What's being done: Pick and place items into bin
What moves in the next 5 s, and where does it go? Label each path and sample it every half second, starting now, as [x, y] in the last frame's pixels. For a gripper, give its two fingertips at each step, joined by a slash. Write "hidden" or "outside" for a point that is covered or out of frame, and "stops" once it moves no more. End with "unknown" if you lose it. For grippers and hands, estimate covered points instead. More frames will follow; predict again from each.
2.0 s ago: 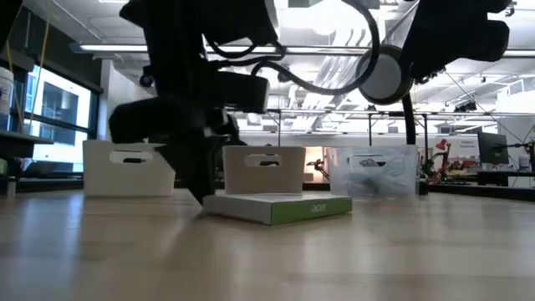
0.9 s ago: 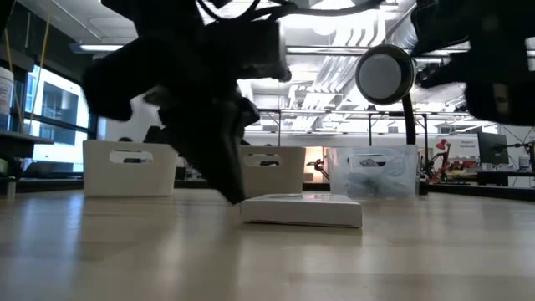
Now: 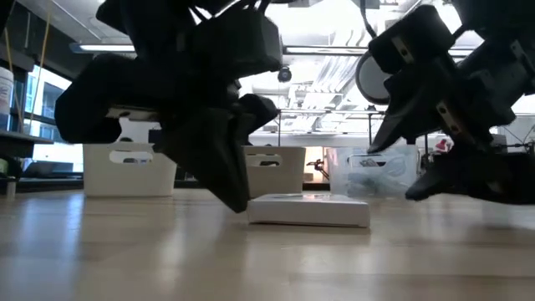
flat white and green Acer box: [307, 209] [310, 209] [313, 209] [328, 209] [344, 209] [343, 209] [338, 210] [333, 210] [331, 211] [330, 210] [327, 210]
robot's left gripper: [241, 184]/[241, 184] [241, 191]/[241, 191] [264, 186]/[264, 186] [272, 181]/[272, 181] [286, 172]/[286, 172] [282, 183]/[282, 183] [274, 196]/[274, 196] [276, 197]/[276, 197] [266, 167]/[266, 167] [298, 149]/[298, 149] [284, 185]/[284, 185]
robot's right gripper: [372, 151]/[403, 195] [352, 161]/[380, 200] [345, 170]/[374, 206] [351, 180]/[384, 217] [349, 187]/[383, 224] [350, 187]/[383, 225] [340, 178]/[372, 217] [341, 177]/[376, 217] [349, 185]/[384, 223] [349, 187]/[384, 224] [333, 184]/[366, 224]

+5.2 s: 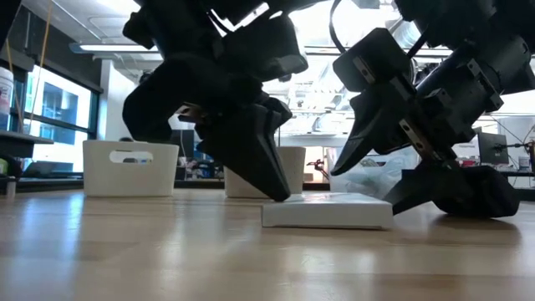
flat white and green Acer box: [325, 210] [311, 209] [306, 209] [305, 209] [306, 209] [306, 208] [301, 190] [305, 183] [327, 210] [344, 211] [360, 213]
robot's left gripper: [281, 188]/[281, 188] [275, 183]/[275, 183] [274, 175]/[274, 175] [278, 165]/[278, 165] [271, 164]/[271, 164] [262, 187]/[262, 187] [263, 197]/[263, 197] [275, 194]/[275, 194] [286, 188]/[286, 188] [290, 182]/[290, 182] [309, 149]/[309, 149]
robot's right gripper: [328, 178]/[360, 219] [327, 174]/[359, 217] [326, 174]/[359, 217] [322, 171]/[353, 213] [324, 174]/[356, 216] [323, 174]/[354, 215] [294, 112]/[317, 162] [316, 148]/[344, 191] [336, 162]/[379, 220] [354, 169]/[411, 228] [371, 175]/[430, 224]

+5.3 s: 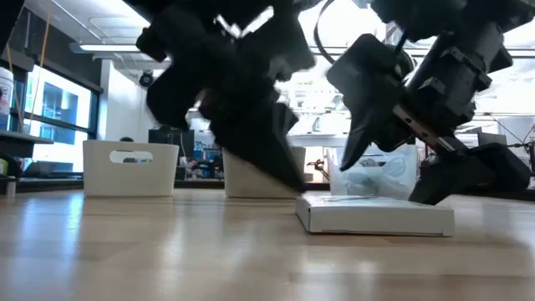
flat white and green Acer box: [370, 214] [371, 218] [369, 218] [372, 216] [375, 215] [376, 214] [373, 214] [367, 212] [360, 207] [358, 210] [358, 217]
robot's left gripper: [307, 160]/[307, 160] [299, 175]/[299, 175] [297, 176]/[297, 176] [302, 176]/[302, 176] [296, 179]/[296, 179] [300, 173]/[300, 173] [319, 146]/[319, 146] [295, 187]/[295, 187] [283, 197]/[283, 197] [283, 198]/[283, 198] [286, 201]/[286, 201]
robot's right gripper: [347, 174]/[403, 221] [363, 213]/[395, 235] [380, 216]/[383, 218] [393, 205]/[393, 206] [398, 171]/[398, 171] [408, 211]/[408, 212] [430, 227]/[430, 227] [397, 213]/[397, 213] [401, 206]/[401, 207] [418, 188]/[424, 198] [409, 163]/[439, 209]

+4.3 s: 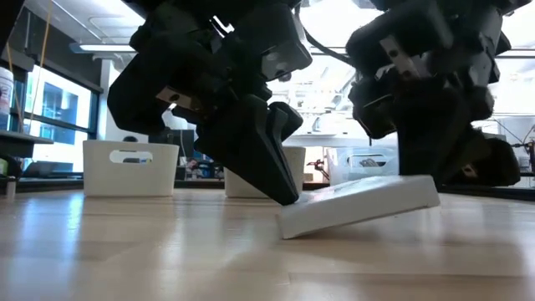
flat white and green Acer box: [358, 206] [358, 217] [358, 218] [357, 218] [354, 210] [355, 212] [357, 216] [356, 215] [355, 212] [353, 208] [350, 201]
robot's left gripper: [282, 198]/[282, 198] [289, 196]/[289, 196] [286, 202]/[286, 202] [285, 202]/[285, 202] [281, 205]/[281, 205] [282, 205]/[282, 205] [282, 205]/[282, 205] [280, 207]/[280, 207] stops
robot's right gripper: [402, 197]/[403, 199] [414, 169]/[432, 200] [406, 166]/[446, 220] [380, 156]/[418, 209] [378, 153]/[419, 207] [362, 159]/[401, 208] [383, 166]/[426, 217] [373, 178]/[416, 230] [367, 176]/[408, 228] [357, 171]/[396, 222] [349, 174]/[374, 210]

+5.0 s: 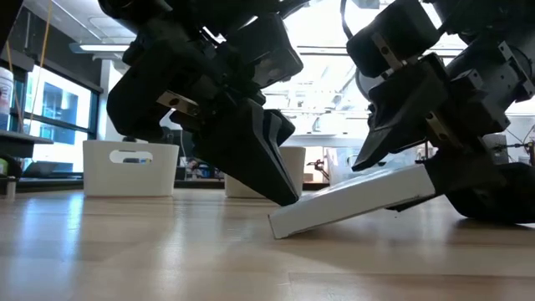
flat white and green Acer box: [350, 201] [352, 189] [349, 186] [348, 186] [327, 177] [295, 125] [288, 47] [295, 60] [299, 71] [300, 77] [301, 79]
robot's left gripper: [276, 209]/[276, 209] [281, 198]/[281, 198] [302, 118]/[302, 118] [289, 17]/[289, 17] outside [225, 7]/[225, 7] [218, 16]/[218, 16] [209, 9]/[209, 9] [180, 6]/[180, 6] outside outside
robot's right gripper: [349, 174]/[374, 210] [348, 184]/[354, 193] [346, 182]/[352, 190] [345, 180]/[350, 188] [328, 160]/[333, 171] [305, 111]/[309, 120] [290, 40]/[292, 47] [297, 54]/[299, 60] [295, 67]/[297, 73] [295, 73]/[297, 78] [297, 76]/[299, 82]

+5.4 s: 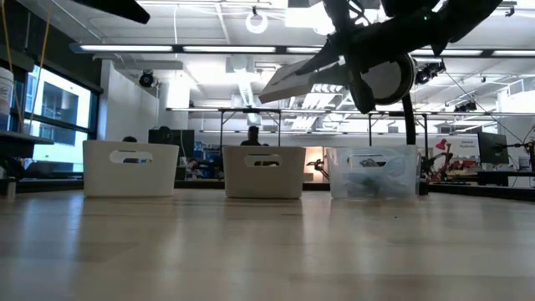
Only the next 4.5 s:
flat white and green Acer box: [301, 79] [279, 97] [264, 129] [269, 152] hidden hidden hidden hidden hidden hidden
robot's left gripper: [148, 1]/[148, 1] outside outside outside outside outside outside outside outside outside
robot's right gripper: [297, 76]/[299, 81] [273, 87]/[276, 93] [263, 125]/[267, 128] [268, 137]/[273, 141] [265, 133]/[276, 142] [258, 97]/[268, 107] [276, 29]/[283, 39] [320, 2]/[327, 10] [366, 6]/[370, 18] [396, 34]/[390, 50]

